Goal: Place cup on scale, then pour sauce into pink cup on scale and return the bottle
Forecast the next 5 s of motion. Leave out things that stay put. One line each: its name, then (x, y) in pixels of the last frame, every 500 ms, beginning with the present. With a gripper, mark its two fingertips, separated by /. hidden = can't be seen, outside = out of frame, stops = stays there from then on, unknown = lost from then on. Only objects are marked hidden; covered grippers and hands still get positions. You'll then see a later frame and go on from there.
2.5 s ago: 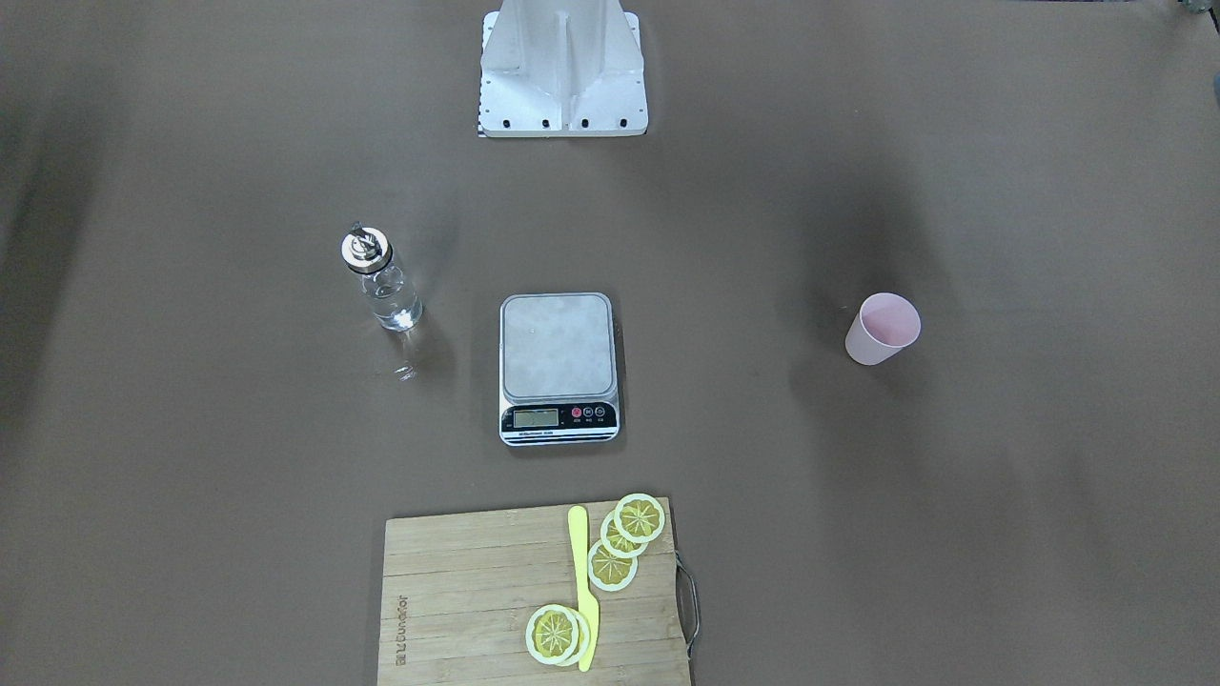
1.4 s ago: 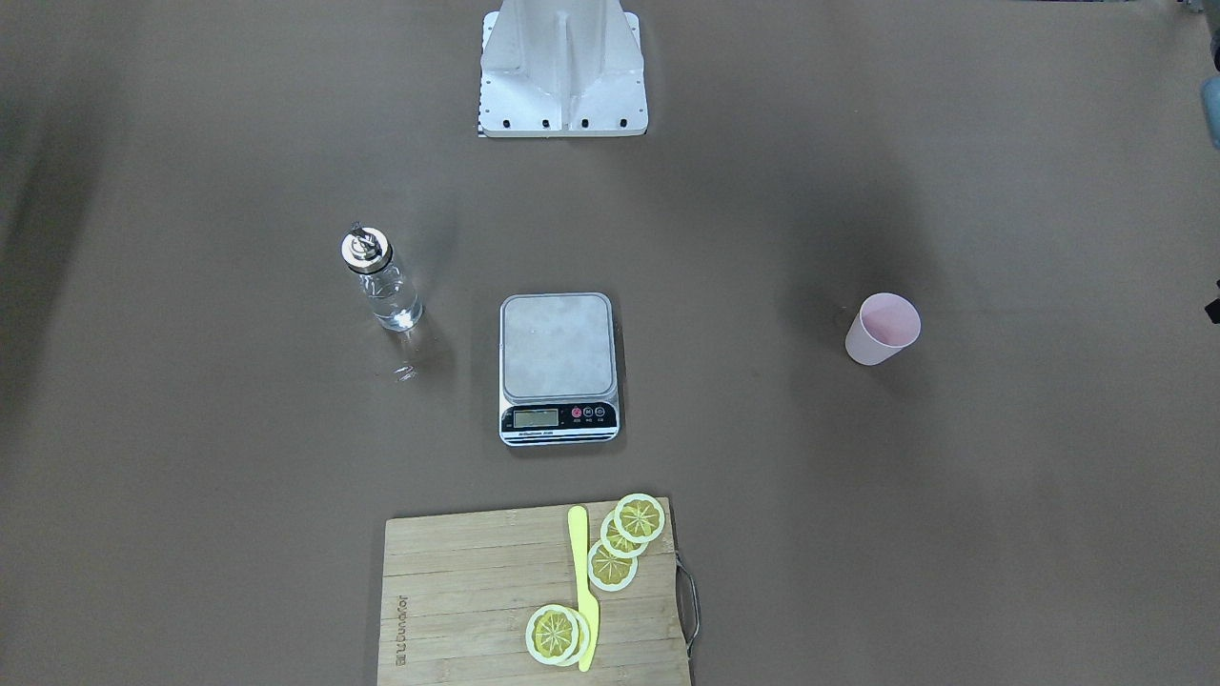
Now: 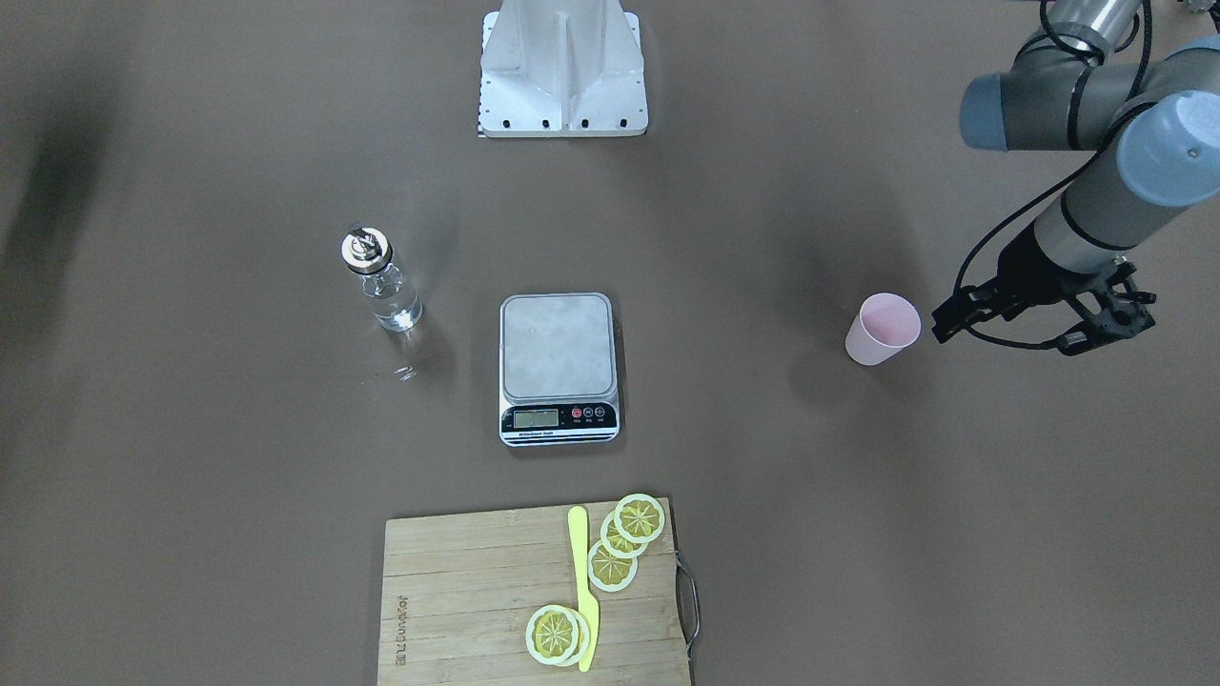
pink cup: (883, 330) (883, 330) (883, 330) (883, 330) (883, 330) (869, 326) (841, 317) (813, 309) (739, 308) (663, 307) (610, 310)
robot's left gripper: (1006, 319)/(944, 338) (976, 304)/(916, 321) (961, 293)/(905, 309) (942, 294)/(889, 310) (921, 303)/(881, 314) (901, 314)/(888, 318) (884, 313)/(882, 313) (840, 300)/(839, 300) (766, 293)/(764, 294) (690, 301)/(688, 302) (624, 287)/(622, 288)
robot's right gripper: outside (2, 229)/outside (98, 248)/(38, 300) (189, 244)/(137, 296) (253, 252)/(202, 305) (296, 248)/(247, 300) (332, 248)/(281, 299) (368, 244)/(319, 294) (383, 238)/(335, 288) (394, 237)/(347, 287) (406, 237)/(360, 287)

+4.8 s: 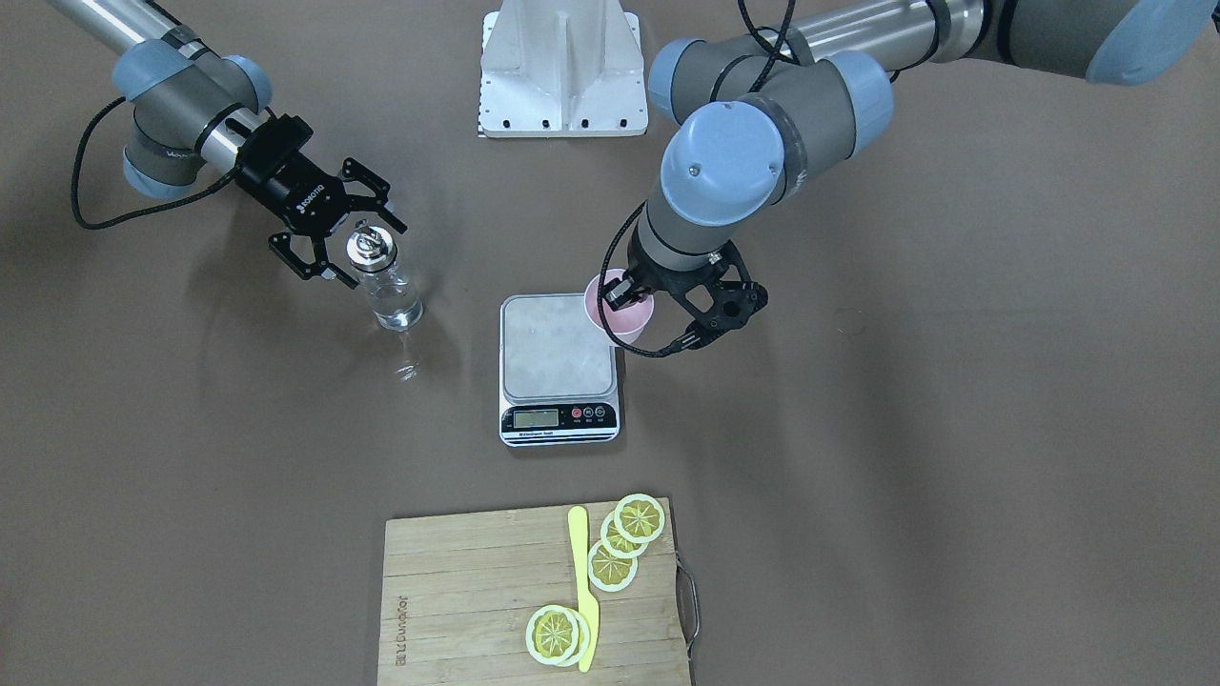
pink cup: (620, 307) (597, 314) (574, 322) (559, 324) (553, 320) (548, 318) stops
clear glass bottle with metal spout: (385, 280) (385, 280) (385, 280) (385, 280) (385, 280) (385, 281) (385, 282) (382, 284) (378, 291) (373, 305) (369, 318)
robot's left gripper: (649, 295)/(647, 296) (606, 295)/(604, 296) (589, 315)/(587, 316) (580, 309)/(578, 310) (569, 302)/(567, 303) (569, 299)/(558, 304) (595, 290)/(539, 315) (647, 281)/(586, 302) (768, 271)/(697, 287) (962, 305)/(881, 315) (1162, 340)/(1073, 348)
robot's right gripper: (404, 237)/(358, 287) (406, 237)/(359, 287) (393, 248)/(343, 298) (397, 255)/(347, 305) (405, 262)/(355, 312) (408, 264)/(360, 315) (417, 265)/(371, 315) (411, 277)/(376, 315) (389, 307)/(352, 343) (387, 336)/(346, 371) (402, 322)/(360, 356)

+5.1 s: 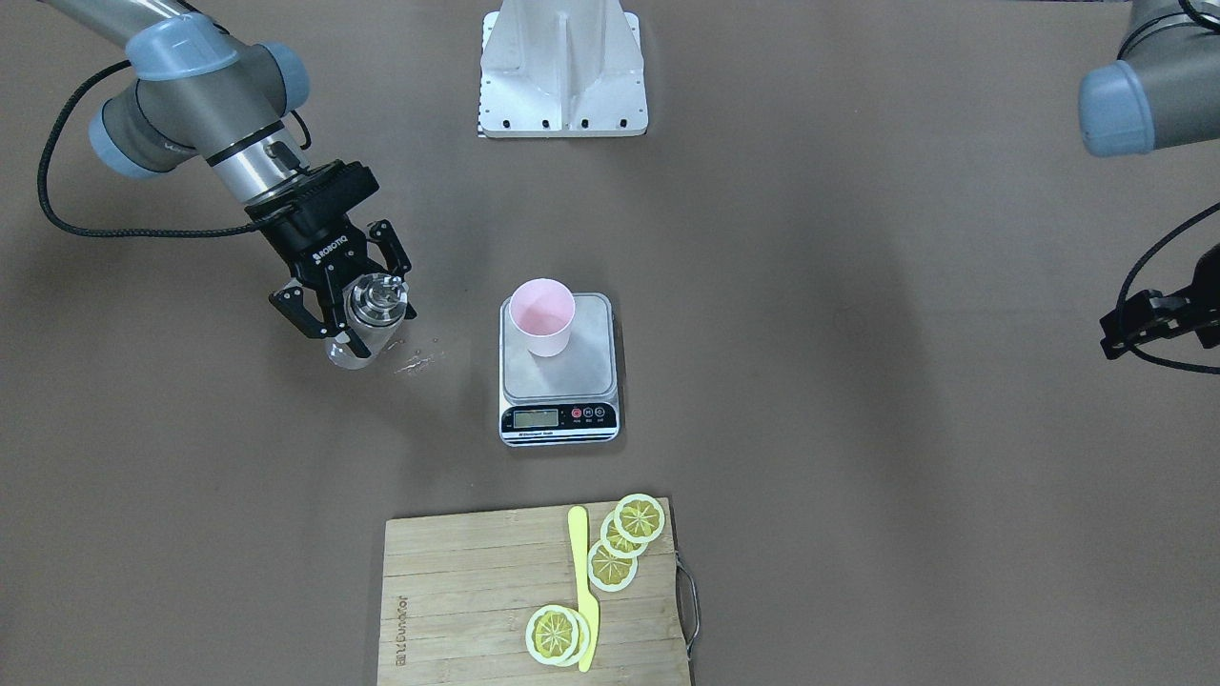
clear glass bottle with metal spout: (368, 320) (384, 324) (396, 320) (403, 310) (409, 302) (416, 293) (423, 286) (419, 284) (414, 282) (415, 273) (415, 262)
robot's left gripper: (1180, 341)/(1091, 349) outside/(1151, 350) outside/(1180, 334) outside/(1187, 303) outside/(1195, 284) outside/(1211, 261) outside stops
robot's right gripper: (405, 323)/(364, 357) (431, 329)/(393, 361) (433, 328)/(396, 359) (440, 315)/(406, 344) (442, 311)/(410, 337) (452, 306)/(423, 330) (456, 300)/(429, 323) (459, 304)/(435, 327) (444, 301)/(422, 322) (434, 293)/(413, 314) (440, 283)/(422, 303)

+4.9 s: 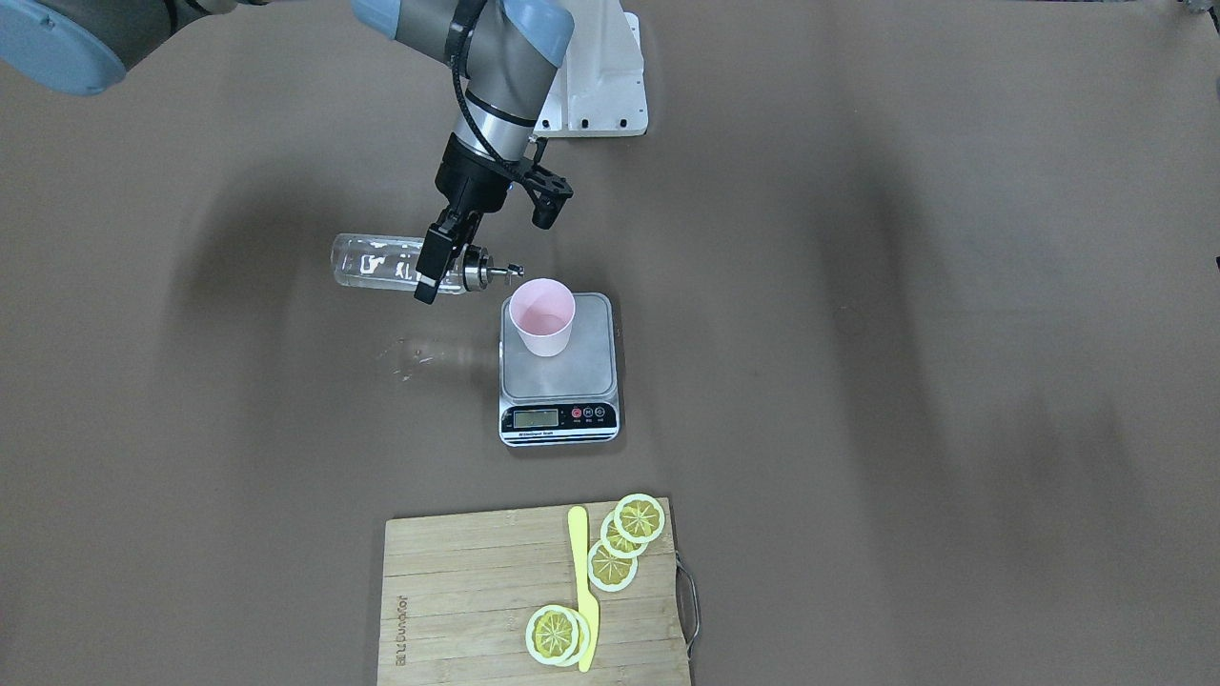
clear glass bottle with metal spout: (416, 263) (412, 260) (409, 256) (405, 253) (402, 251) (401, 251) (410, 256) (417, 265) (377, 267) (335, 269) (276, 286)
robot's right gripper: (439, 284)/(421, 304) (436, 280)/(421, 300) (428, 273)/(413, 293) (427, 271)/(412, 291) (422, 271)/(407, 291) (421, 271)/(406, 291) (437, 276)/(419, 295) (441, 280)/(416, 299) (434, 273)/(399, 294) (389, 274)/(345, 303) (305, 289)/(257, 323)

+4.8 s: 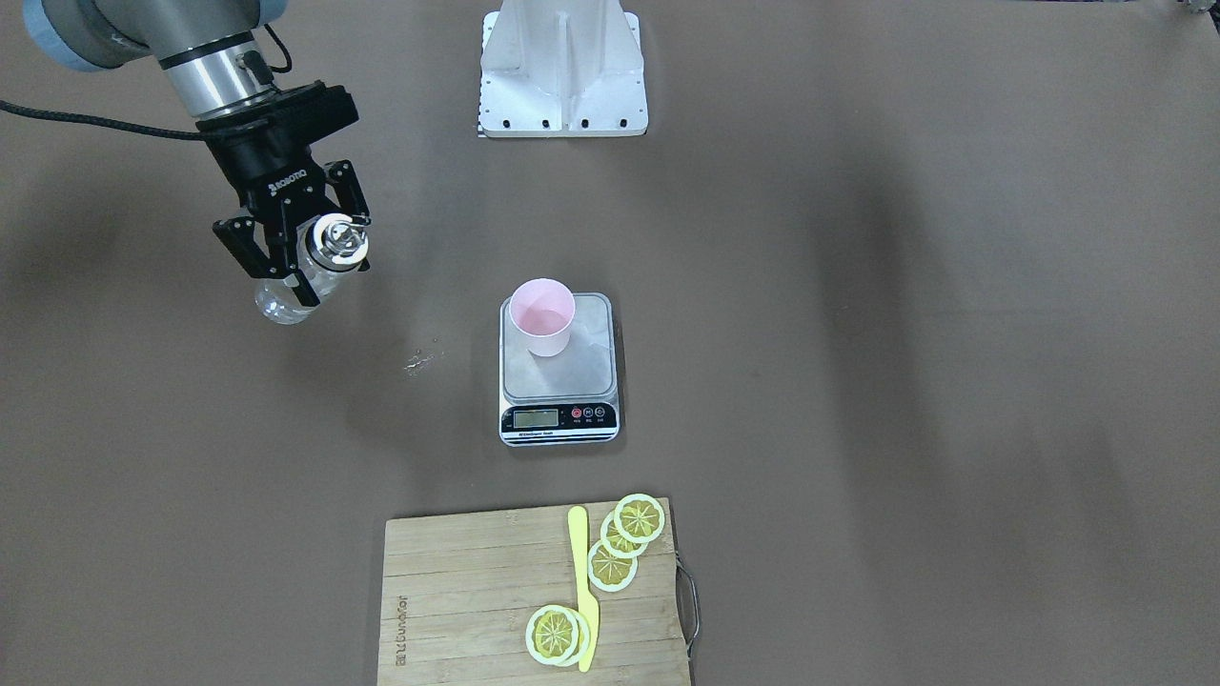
clear glass bottle with metal spout: (311, 271) (228, 306) (171, 303) (117, 295) (80, 291) (74, 296) (74, 303) (76, 312) (79, 322) stops
robot's right gripper: (338, 277)/(292, 309) (256, 310)/(207, 347) (179, 304)/(132, 344) (134, 282)/(88, 322) (117, 274)/(72, 313) (112, 274)/(66, 313) (111, 306)/(67, 344) (113, 312)/(69, 351) (116, 307)/(70, 350) (115, 301)/(64, 348) (102, 287)/(42, 342)

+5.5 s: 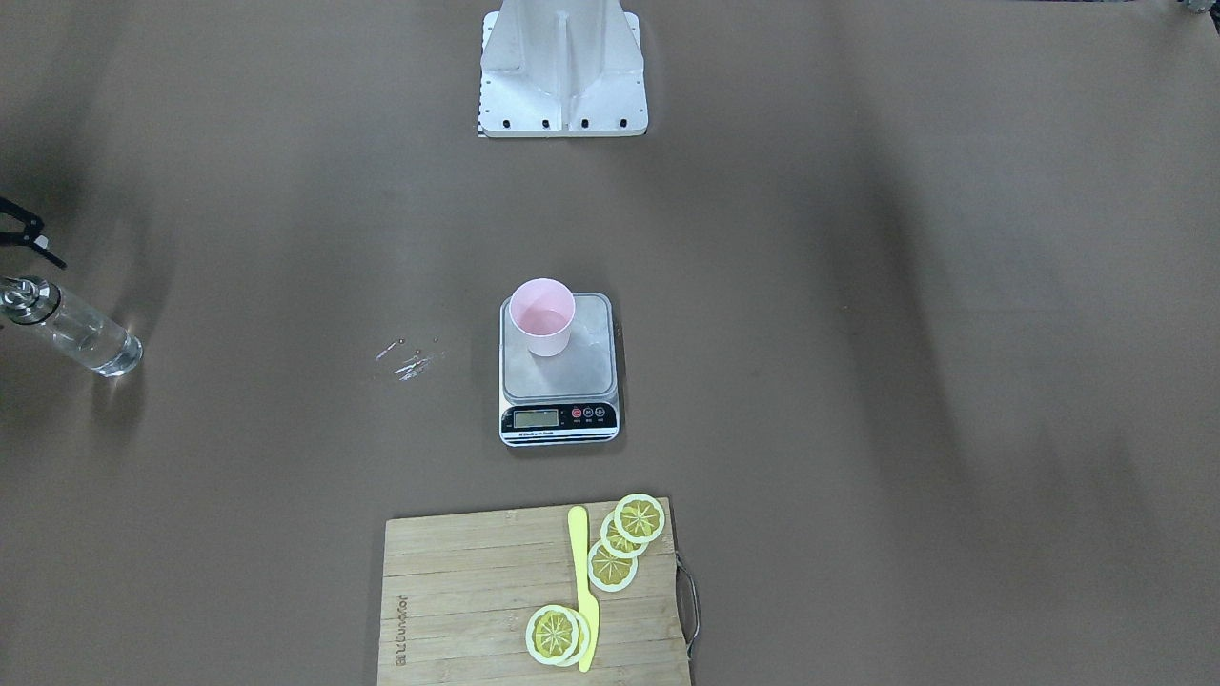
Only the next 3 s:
robot's right gripper: (64, 268)/(4, 323) outside outside outside outside outside outside

